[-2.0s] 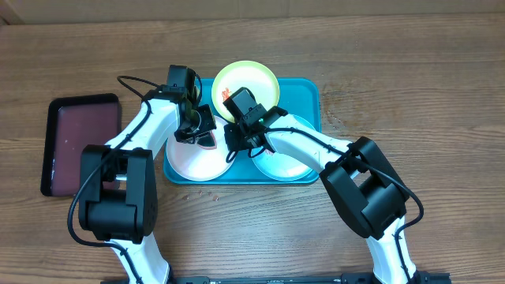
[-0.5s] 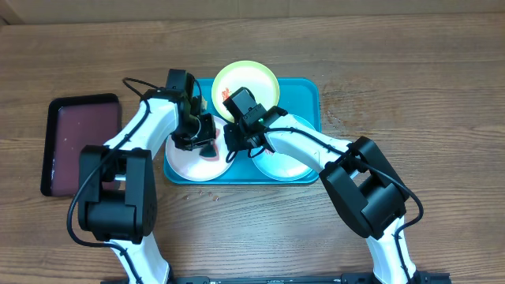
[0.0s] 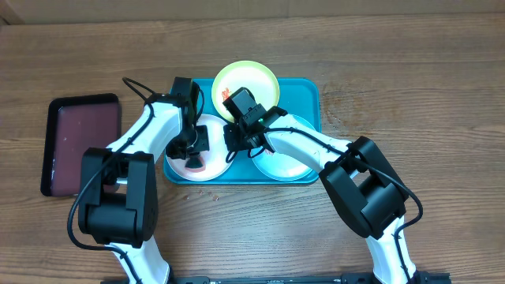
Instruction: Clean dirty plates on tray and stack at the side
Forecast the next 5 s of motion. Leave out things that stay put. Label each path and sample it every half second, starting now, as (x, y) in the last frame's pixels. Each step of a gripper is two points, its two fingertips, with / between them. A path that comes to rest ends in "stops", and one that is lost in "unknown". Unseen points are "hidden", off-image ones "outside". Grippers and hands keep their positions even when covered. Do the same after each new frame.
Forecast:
white plate: (200, 148) (200, 148) (200, 148) (200, 148) (200, 148) (204, 137) (211, 120) (216, 105) (215, 96) (231, 85) (279, 64)
pink and green sponge: (195, 163) (172, 144) (122, 131) (102, 149) (94, 158) (94, 158) (92, 156) stops
robot's left gripper: (191, 156)/(192, 156) (165, 137)/(166, 137) (113, 122)/(113, 122) (77, 144)/(77, 144) (84, 155)/(94, 144) (66, 126)/(77, 114) (66, 132)/(90, 100) stops
robot's right gripper: (235, 141)/(236, 140) (235, 141)/(236, 141) (235, 141)/(236, 140) (235, 140)/(235, 140) (235, 140)/(235, 140) (236, 137)/(236, 137) (244, 106)/(244, 105) (230, 92)/(230, 92) (220, 81)/(220, 81) (227, 84)/(227, 84) (288, 55)/(288, 55)

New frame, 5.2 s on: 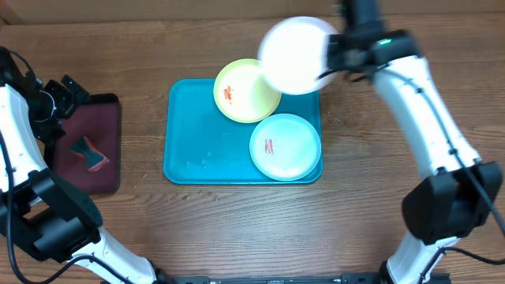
white plate: (297, 55) (329, 77) (355, 94) stops
yellow plate: (248, 91) (248, 91) (248, 91) (248, 91) (248, 91) (248, 91) (248, 91) (229, 111) (217, 124) (209, 134) (208, 136)
robot's right gripper: (343, 54)/(343, 54) (400, 86)/(400, 86) (380, 103)/(391, 109) (369, 61)/(395, 70) (281, 79)/(307, 74) (274, 87)/(288, 84) (278, 90)/(283, 89) (260, 102)/(262, 102) (240, 119)/(241, 118) (237, 117)/(248, 114) (233, 121)/(242, 114)

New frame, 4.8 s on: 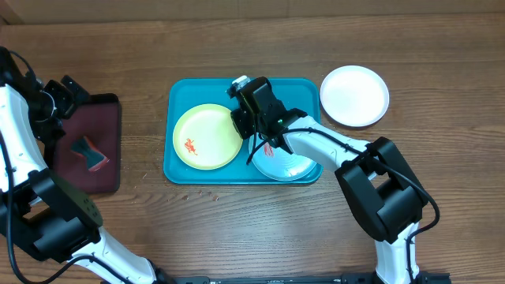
yellow plate: (208, 136) (208, 136) (208, 136) (209, 140) (216, 125) (218, 121) (218, 117) (215, 121) (205, 137) stops
robot's left gripper: (67, 131)/(91, 100) (66, 131)/(91, 100) (67, 131)/(91, 100) (67, 131)/(91, 100) (67, 131)/(91, 100) (67, 131)/(91, 100) (67, 131)/(91, 100) (64, 127)/(88, 95) (74, 130)/(96, 97) (61, 155)/(82, 129) (79, 161)/(95, 139)
robot's right gripper: (234, 117)/(244, 111) (231, 120)/(238, 114) (232, 120)/(237, 116) (239, 121)/(239, 121) (252, 122)/(252, 122) (254, 124)/(254, 124) (255, 125)/(255, 125) (251, 123)/(251, 123) (238, 129)/(238, 129) stops

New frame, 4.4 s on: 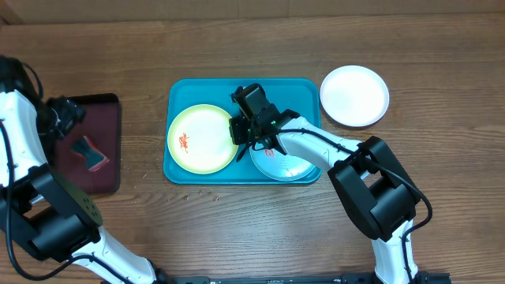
pink and green sponge: (90, 154) (92, 157) (93, 160) (95, 163) (99, 158) (116, 133) (155, 121) (180, 133) (204, 145) stops
robot's left gripper: (55, 152)/(80, 121) (78, 161)/(94, 140) (90, 158)/(95, 151) (90, 159)/(91, 159) (91, 150)/(91, 150) (101, 123)/(101, 123) (180, 114)/(180, 114) (214, 137)/(215, 137) (204, 140)/(211, 138) (205, 141)/(208, 140) (204, 135)/(205, 135)

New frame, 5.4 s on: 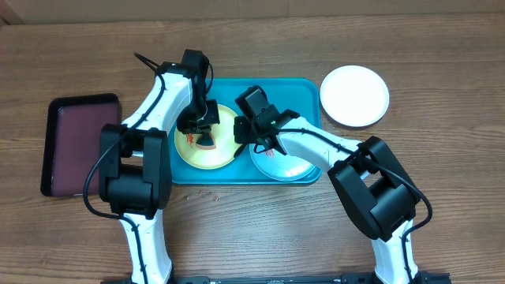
yellow plate: (209, 136) (206, 139) (205, 139) (209, 136) (206, 138) (209, 132) (211, 132) (206, 136) (204, 138) (203, 128) (203, 112)
pink and green sponge: (206, 140) (193, 147) (187, 149) (211, 138) (199, 148) (190, 140) (211, 136) (206, 136) (175, 129) (148, 127) (125, 127)
robot's left gripper: (205, 130)/(206, 130) (200, 133)/(200, 133) (176, 145)/(176, 145) (222, 131)/(222, 131) (197, 149)/(197, 149) (186, 128)/(186, 128) (225, 129)/(225, 129) (204, 135)/(205, 135) (170, 126)/(170, 126) (141, 108)/(141, 108) (94, 120)/(95, 119)
robot's right gripper: (243, 130)/(244, 130) (242, 131)/(243, 131) (239, 132)/(240, 132) (244, 129)/(244, 129) (239, 132)/(240, 132) (242, 128)/(242, 128) (245, 126)/(246, 126) (239, 131)/(240, 131) (238, 131)/(238, 131) (241, 130)/(241, 130) (240, 105)/(240, 105)

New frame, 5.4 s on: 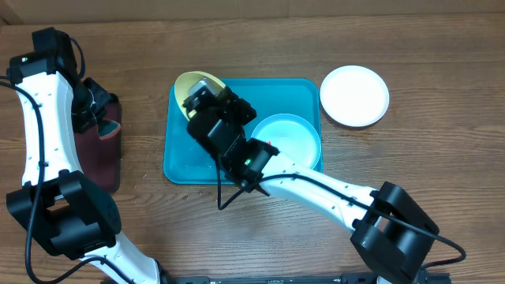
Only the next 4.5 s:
yellow plate: (203, 99) (220, 93) (237, 86) (254, 79) (297, 86) (339, 94) (353, 96) stops
pink and green sponge: (107, 128) (109, 127) (110, 127) (111, 126) (115, 125) (119, 124) (122, 122) (125, 121) stops
robot's left gripper: (99, 120)/(99, 120) (101, 120)/(101, 120) (103, 119)/(103, 119) (105, 118)/(105, 118) (105, 116)/(105, 116) (113, 114)/(113, 114) (114, 114)/(115, 113) (119, 112)/(120, 112) stops
robot's right gripper: (230, 90)/(230, 90) (229, 79)/(229, 79) (237, 88)/(237, 88) (291, 75)/(291, 75) (395, 86)/(395, 86) (395, 94)/(398, 96) (314, 104)/(326, 102) (299, 127)/(315, 121) (302, 145)/(314, 141) (306, 142)/(308, 142)

